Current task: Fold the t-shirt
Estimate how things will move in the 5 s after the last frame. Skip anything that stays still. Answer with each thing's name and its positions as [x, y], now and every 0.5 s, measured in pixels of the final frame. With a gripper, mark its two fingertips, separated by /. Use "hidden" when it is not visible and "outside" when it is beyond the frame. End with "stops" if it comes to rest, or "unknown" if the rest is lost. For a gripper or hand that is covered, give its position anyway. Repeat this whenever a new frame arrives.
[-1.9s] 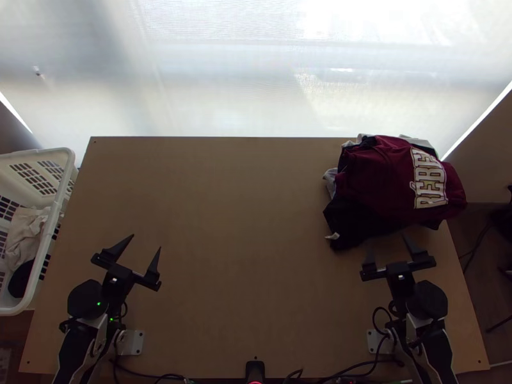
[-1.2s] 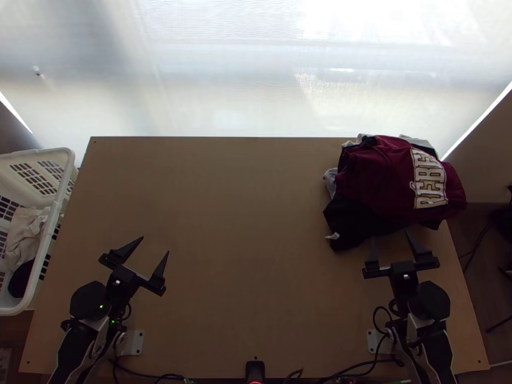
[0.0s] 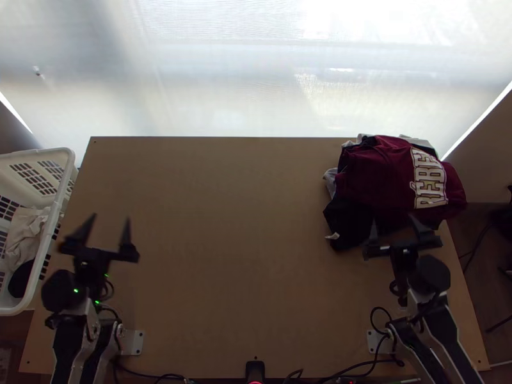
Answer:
black t-shirt: [22, 279] [22, 279] [22, 279] [22, 279] [22, 277] [23, 273] [23, 269] [21, 249] [37, 215] [101, 226] [165, 236]
robot's left gripper: [101, 214]/[135, 221] outside/[5, 191] outside [13, 239]/[33, 230] [22, 260]/[42, 254] [23, 269]/[40, 267] [45, 272]/[46, 271] [24, 237]/[24, 237] [34, 174]/[34, 174] [175, 201]/[175, 201] [273, 238]/[278, 247]
robot's right gripper: [371, 219]/[407, 211] [364, 158]/[403, 148] [334, 154]/[372, 133] [323, 158]/[357, 136] [323, 158]/[357, 136] [323, 158]/[357, 136] [322, 159]/[356, 137] [315, 166]/[347, 142] [316, 184]/[346, 160] [349, 207]/[381, 185] [378, 226]/[413, 209]

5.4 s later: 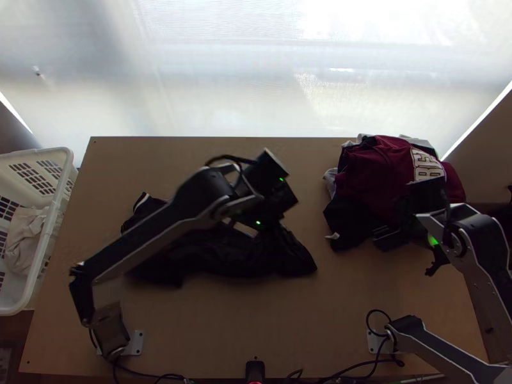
black t-shirt: [216, 245] [215, 244] [214, 244] [213, 244] [215, 243] [223, 224] [223, 204] [210, 214] [211, 221] [225, 224] [237, 228]
robot's left gripper: [281, 218]/[296, 246] [155, 187]/[172, 211] [113, 210]/[131, 229] [114, 228]/[122, 236] [127, 242]/[127, 242] [108, 210]/[108, 210] [70, 164]/[70, 164] [65, 186]/[65, 186] [78, 161]/[78, 161] [219, 149]/[219, 149] [281, 170]/[297, 190]
robot's right gripper: [379, 232]/[413, 218] [327, 246]/[351, 223] [286, 260]/[305, 238] [274, 259]/[285, 248] [278, 250]/[278, 250] [305, 204]/[305, 204] [344, 167]/[345, 167] [345, 218]/[345, 217] [322, 283]/[322, 283] [277, 315]/[277, 315] [245, 328]/[248, 299]

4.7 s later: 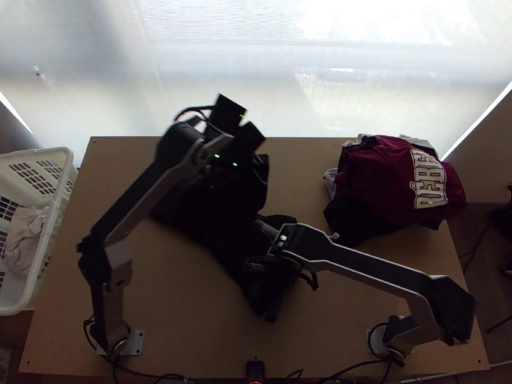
black t-shirt: [234, 224] [239, 231] [239, 231] [238, 231] [238, 231] [238, 231] [238, 231] [240, 218] [243, 201] [238, 183] [208, 170]
robot's left gripper: [263, 166]/[263, 166] [278, 161]/[297, 182] [236, 185]/[254, 209] [238, 264]/[247, 294] [228, 284]/[236, 314] [234, 289]/[243, 318] [237, 293]/[246, 323] [242, 310]/[245, 318] [237, 274]/[237, 274] [129, 178]/[129, 178] [40, 148]/[40, 148]
robot's right gripper: [257, 315]/[258, 310] [246, 324]/[248, 292] [296, 241]/[306, 219] [296, 188]/[311, 171] [275, 190]/[289, 175] [275, 189]/[285, 177] [275, 191]/[284, 180] [274, 189]/[280, 182] [284, 169]/[284, 168] [324, 119]/[325, 118] [353, 136]/[354, 135]

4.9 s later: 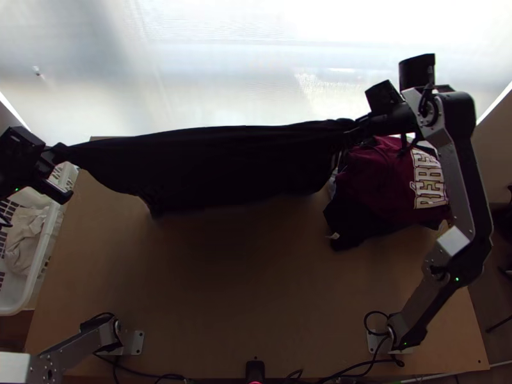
black t-shirt: [212, 165] [190, 189] [202, 227] [212, 261] [227, 275] [219, 284] [215, 250] [222, 232] [223, 224] [224, 225] [225, 228]
robot's left gripper: [49, 151]/[49, 151] [41, 157]/[41, 157] [57, 185]/[57, 185] [41, 221]/[41, 221] [5, 252]/[5, 252] [48, 239]/[48, 239] [105, 185]/[105, 185] [122, 170]/[122, 170] [125, 175]/[125, 175] [133, 189]/[133, 189] [136, 208]/[136, 208]
robot's right gripper: [353, 129]/[354, 129] [353, 181]/[354, 180] [367, 213]/[368, 212] [407, 241]/[408, 240] [455, 255]/[457, 254] [376, 246]/[378, 245] [306, 183]/[307, 182] [300, 162]/[301, 162] [294, 164]/[294, 164] [298, 176]/[299, 176] [299, 200]/[317, 191]

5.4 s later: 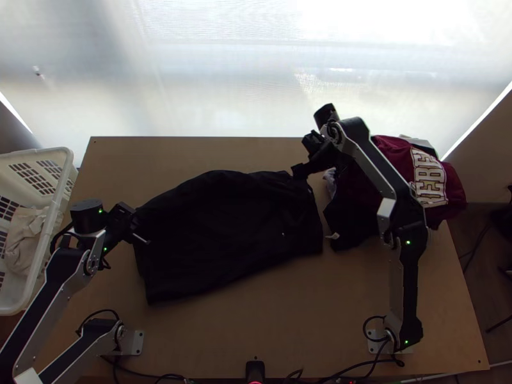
black t-shirt: [226, 230] [226, 230] [226, 230] [226, 230] [225, 230] [224, 230] [216, 237] [203, 240] [204, 245] [209, 251] [207, 257]
robot's left gripper: [136, 214]/[136, 214] [132, 215]/[132, 215] [130, 216]/[130, 216] [130, 218]/[130, 218] [130, 218]/[130, 218] [119, 212]/[119, 212] [106, 209]/[106, 209] [71, 208]/[71, 208] [9, 206]/[9, 206] outside outside
robot's right gripper: [292, 182]/[313, 173] [282, 190]/[298, 181] [281, 182]/[294, 174] [279, 182]/[295, 172] [279, 177]/[287, 172] [279, 171]/[279, 171] [283, 186]/[284, 185] [333, 188]/[334, 187] [411, 197]/[412, 197] [440, 196]/[441, 196] [442, 214]/[443, 213]

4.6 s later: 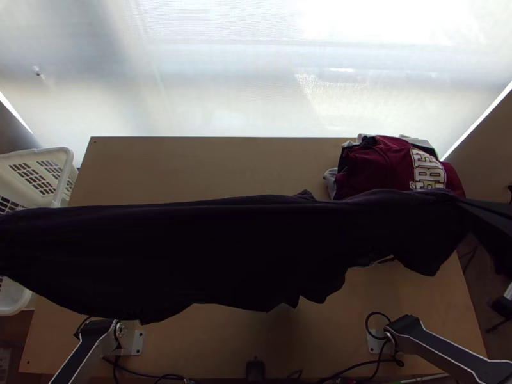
black t-shirt: [212, 252] [206, 258] [209, 235] [216, 223] [221, 219] [222, 214] [223, 222] [223, 229] stops
robot's left gripper: outside outside [88, 161]/[88, 161] [138, 158]/[138, 158] [134, 145]/[134, 145] [140, 152]/[140, 152] [140, 174]/[140, 174] [122, 183]/[122, 183] [124, 199]/[124, 199] [128, 207]/[139, 215] [99, 187]/[122, 202]
robot's right gripper: [451, 199]/[452, 198] [420, 201]/[420, 201] [308, 155]/[308, 155] [287, 163]/[287, 163] [290, 144]/[290, 144] [286, 150]/[286, 150] [292, 176]/[293, 176] [303, 187]/[304, 187] [305, 196]/[306, 196] [294, 214]/[308, 205] [297, 213]/[319, 199]

